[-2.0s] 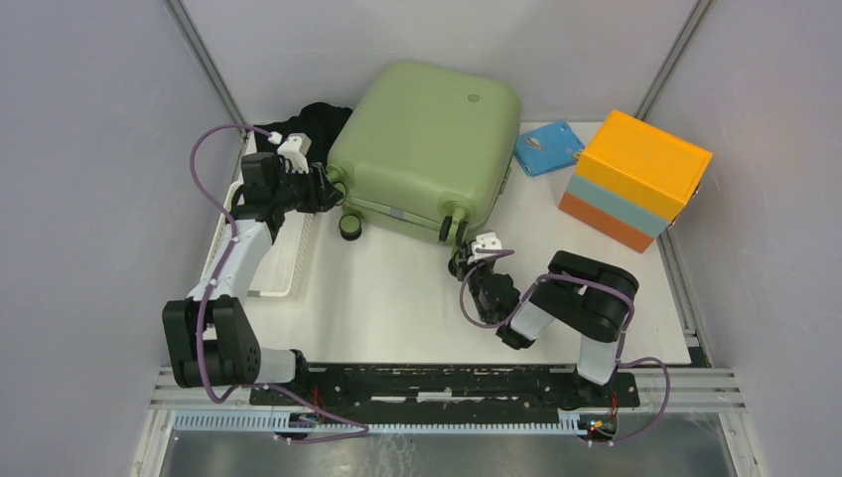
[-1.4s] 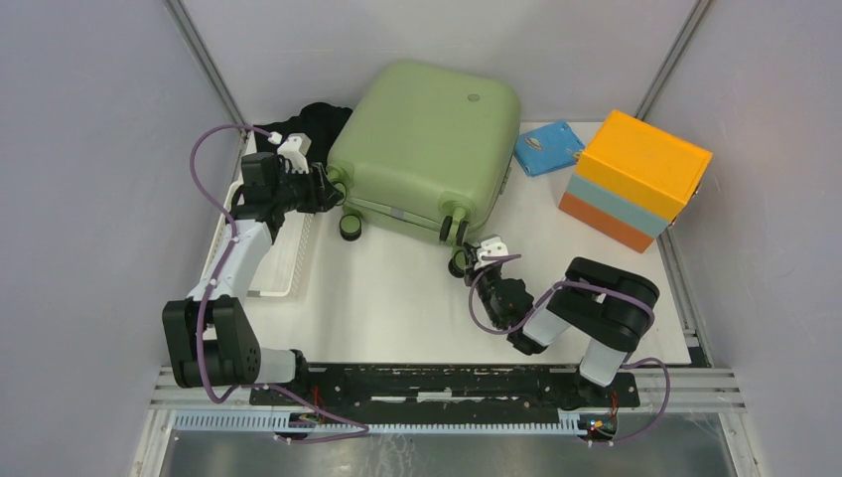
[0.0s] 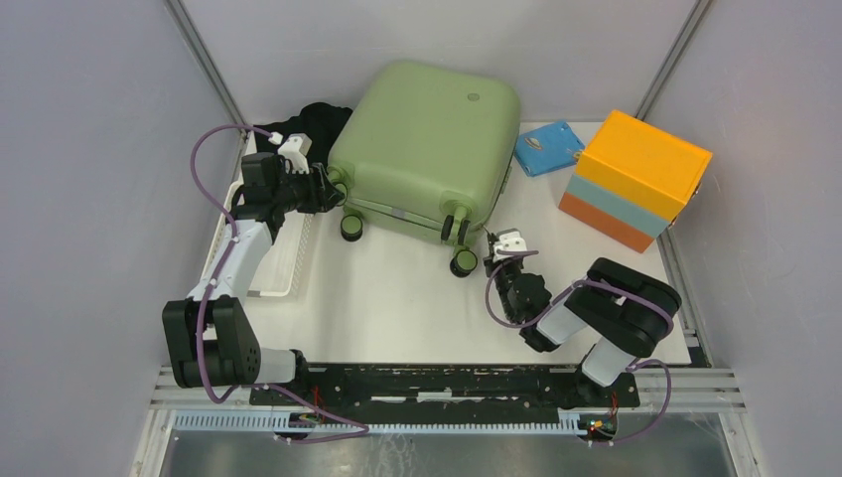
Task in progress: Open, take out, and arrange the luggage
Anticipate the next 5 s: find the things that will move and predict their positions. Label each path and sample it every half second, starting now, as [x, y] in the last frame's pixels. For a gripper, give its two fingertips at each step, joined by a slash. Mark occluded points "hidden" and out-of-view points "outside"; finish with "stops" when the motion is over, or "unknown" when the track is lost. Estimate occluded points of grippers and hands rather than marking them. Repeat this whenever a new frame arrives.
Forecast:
robot's left gripper: [326, 194]/[341, 195] [315, 189]/[341, 188] [347, 206]/[370, 204] [416, 240]/[445, 250] [416, 224]/[448, 233] [419, 229]/[454, 236] [431, 228]/[467, 235] [446, 228]/[466, 232] [431, 233]/[450, 240] [408, 248]/[426, 258] [407, 252]/[425, 262]
robot's right gripper: [491, 231]/[491, 231] [486, 230]/[486, 230] [485, 231]/[485, 231] [484, 233]/[484, 233] [484, 233]/[484, 233] [484, 232]/[484, 232] [484, 232]/[484, 232] [484, 232]/[484, 232] [481, 237]/[481, 237] [484, 239]/[484, 239] [456, 290]/[470, 274]

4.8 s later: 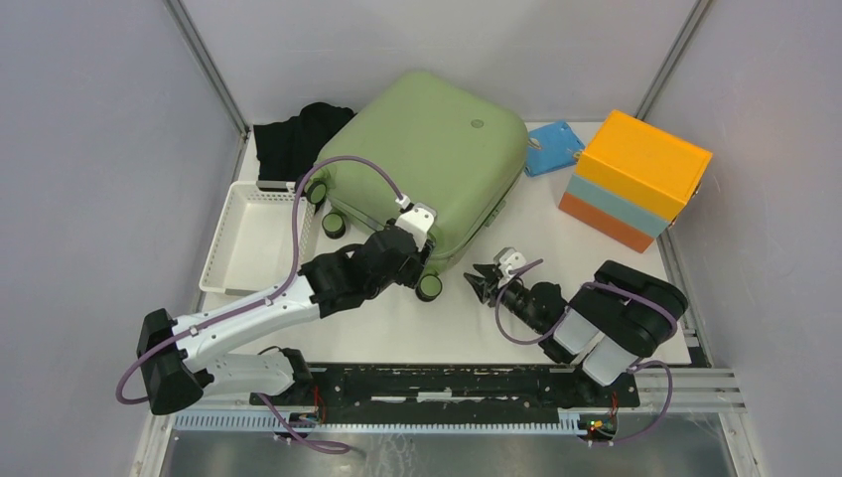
green hard-shell suitcase: [422, 169] [422, 169] [422, 169] [422, 169] [422, 169] [422, 169] [422, 169] [421, 173] [420, 180] [420, 184] [421, 187]
robot's left gripper: [407, 252]/[424, 262] [408, 252]/[425, 263] [409, 252]/[427, 262] [410, 253]/[428, 263] [410, 253]/[428, 263] [410, 253]/[428, 263] [412, 253]/[429, 263] [406, 256]/[423, 266] [390, 261]/[408, 271] [381, 268]/[399, 277] [375, 272]/[393, 281]
robot's right gripper: [463, 273]/[471, 265] [452, 287]/[469, 269] [443, 267]/[459, 255] [453, 261]/[455, 260] [459, 260]/[459, 260] [450, 259]/[451, 258] [459, 255]/[459, 255] [472, 245]/[472, 245] [483, 233]/[483, 233] [489, 240]/[489, 240] [502, 233]/[502, 233]

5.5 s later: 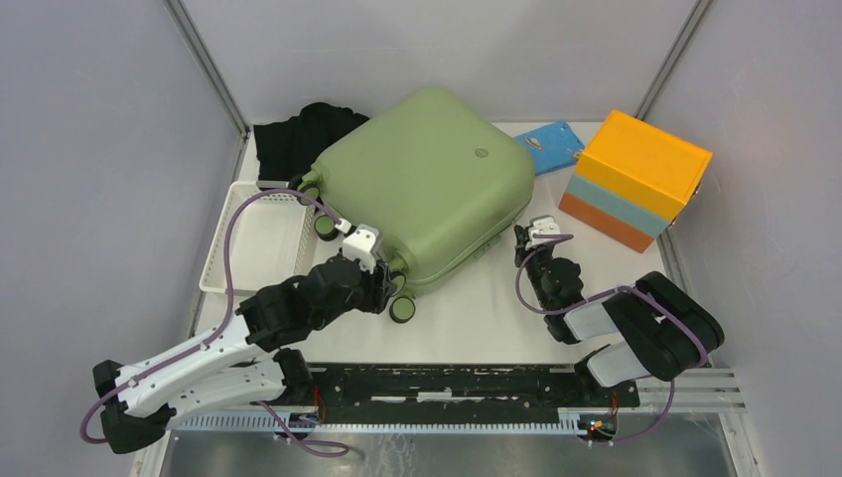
green hard-shell suitcase: [422, 190] [422, 190] [423, 190] [424, 190] [424, 190] [424, 190] [424, 190] [423, 190] [421, 187] [418, 178] [417, 173]
robot's left gripper: [374, 276]/[392, 283] [374, 277]/[393, 284] [377, 273]/[407, 281] [387, 249]/[423, 256] [433, 248]/[461, 260] [463, 264]/[487, 277] [455, 265]/[476, 275] [447, 264]/[456, 268] [438, 258]/[445, 261] [407, 244]/[415, 245] [396, 246]/[403, 247]
robot's right gripper: [518, 225]/[518, 225] [522, 222]/[522, 222] [524, 223]/[524, 223] [524, 224]/[524, 224] [524, 225]/[524, 225] [523, 225]/[523, 225] [523, 225]/[523, 225] [522, 225]/[522, 225] [518, 226]/[518, 226] [501, 229]/[501, 229] [510, 224]/[510, 224]

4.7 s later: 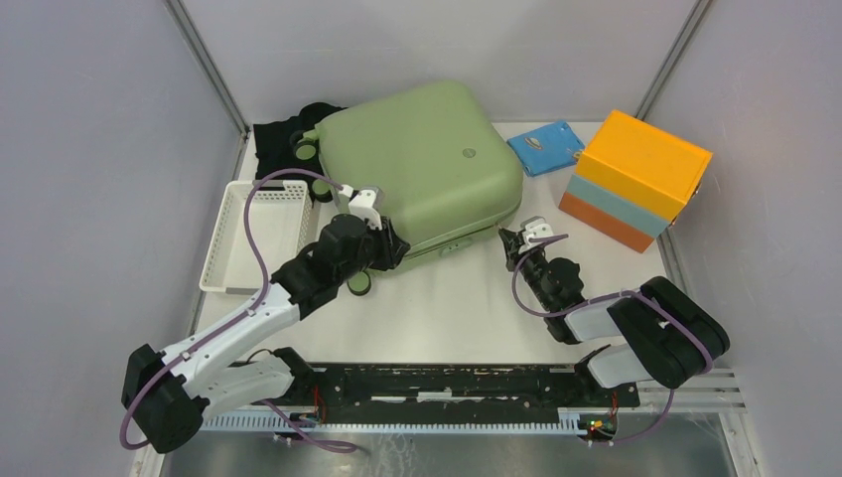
robot's left gripper: [399, 242]/[406, 243] [393, 249]/[400, 250] [390, 252]/[398, 253] [403, 251]/[415, 256] [352, 222]/[382, 234] [335, 225]/[358, 245] [352, 228]/[359, 236] [350, 230]/[356, 238] [352, 230]/[357, 237] [360, 230]/[370, 241] [347, 197]/[383, 211]
robot's right gripper: [501, 228]/[501, 228] [513, 220]/[513, 220] [514, 217]/[514, 217] [513, 217]/[513, 217] [513, 217]/[513, 217] [512, 218]/[512, 218] [514, 217]/[514, 217] [518, 214]/[518, 214] [523, 196]/[523, 196] [510, 202]/[540, 190] [480, 155]/[512, 141]

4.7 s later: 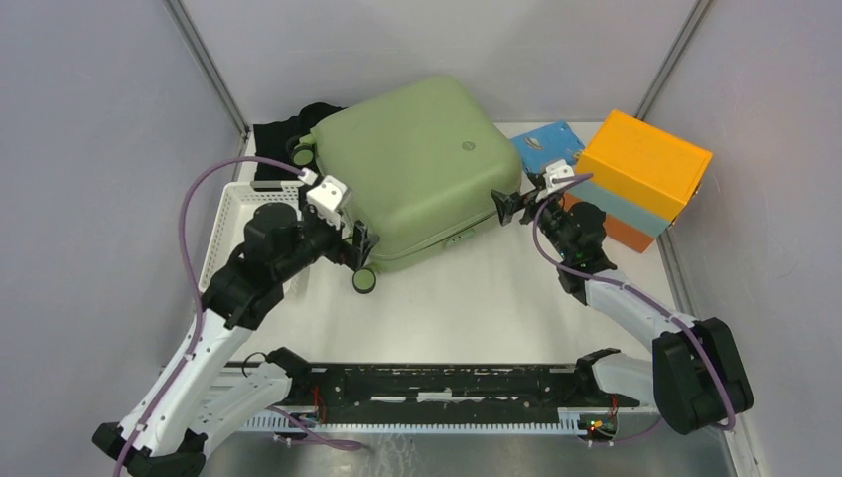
green hard-shell suitcase: [416, 171] [416, 171] [416, 171] [416, 172] [416, 184] [416, 196] [420, 196] [422, 195] stops
robot's left gripper: [345, 213]/[378, 236] [342, 186]/[377, 188] [315, 173]/[344, 155] [325, 173]/[350, 155] [330, 170]/[353, 159] [338, 160]/[358, 152] [350, 138]/[365, 131] [334, 116]/[340, 115] [351, 230]/[351, 230] [348, 260]/[348, 260] [348, 253]/[348, 253]
robot's right gripper: [493, 190]/[526, 174] [478, 128]/[511, 121] [486, 129]/[514, 132] [482, 136]/[506, 138] [485, 169]/[509, 169] [485, 214]/[512, 207] [495, 233]/[526, 208] [493, 256]/[520, 225] [502, 257]/[533, 228] [505, 258]/[536, 232] [506, 260]/[537, 236]

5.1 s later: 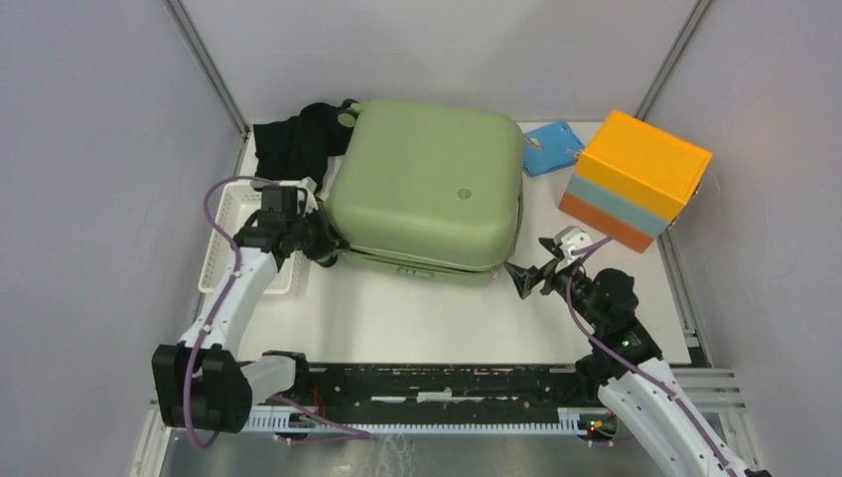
green hard-shell suitcase: [425, 188] [434, 173] [439, 164] stops
robot's left gripper: [348, 246]/[348, 246] [351, 209]/[351, 209] [346, 182]/[346, 182] [327, 189]/[350, 185] [327, 221]/[351, 219] stops
robot's right gripper: [505, 263]/[536, 240] [500, 272]/[530, 251] [490, 284]/[514, 265] [475, 278]/[494, 258] [473, 271]/[489, 259] [467, 275]/[480, 266] [461, 264]/[474, 257] [462, 259]/[466, 257] [459, 261]/[461, 259] [459, 258]/[463, 256] [465, 256]/[465, 256]

